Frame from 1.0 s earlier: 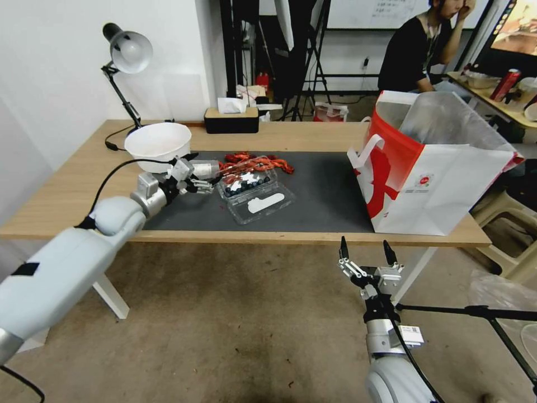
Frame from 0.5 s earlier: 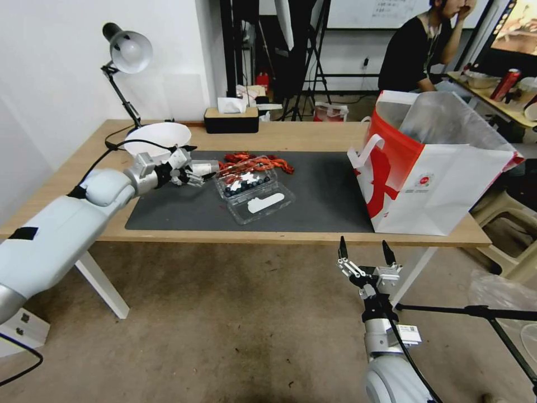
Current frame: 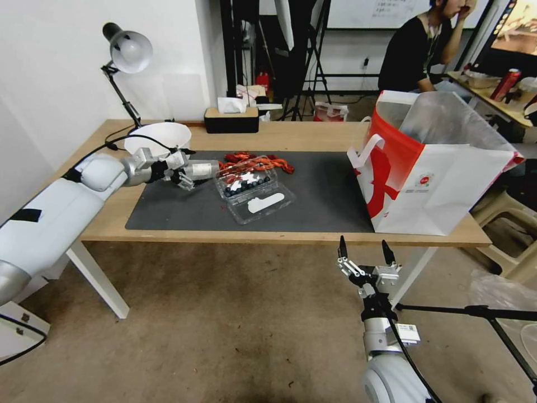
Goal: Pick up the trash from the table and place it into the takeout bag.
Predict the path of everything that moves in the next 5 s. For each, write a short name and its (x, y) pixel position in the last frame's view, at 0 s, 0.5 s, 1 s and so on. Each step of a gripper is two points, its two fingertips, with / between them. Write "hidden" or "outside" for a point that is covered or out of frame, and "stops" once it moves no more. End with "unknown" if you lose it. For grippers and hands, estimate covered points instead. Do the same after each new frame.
clear plastic cup: (199, 170) (199, 170) (198, 170) (198, 171) (197, 170) (203, 164) (236, 141) (309, 92) (385, 58) (429, 65) (466, 91)
robot's left gripper: (195, 153)/(207, 180) (191, 155)/(199, 182) (187, 157)/(194, 183) (189, 163)/(193, 180) (191, 168)/(193, 175) (195, 164)/(195, 165) (229, 142)/(229, 142) (295, 97)/(295, 98) (378, 60)/(378, 60) (423, 72)/(424, 73) (457, 98)/(458, 98)

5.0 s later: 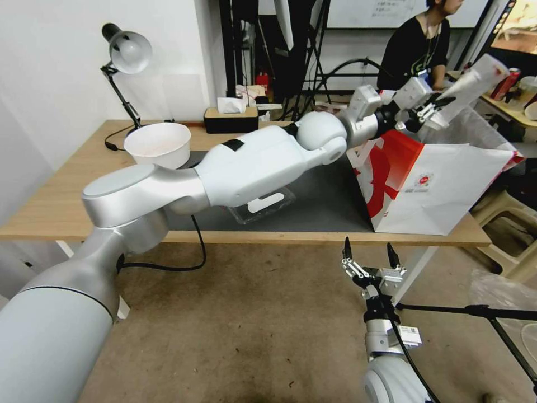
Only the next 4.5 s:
robot's left gripper: (457, 98)/(458, 98) (452, 90)/(467, 107) (405, 57)/(442, 83) (326, 68)/(361, 82) (264, 101)/(294, 112) (222, 126)/(252, 134) (194, 155)/(227, 164) (174, 181)/(209, 189) (158, 208)/(194, 214) (152, 228)/(188, 232)

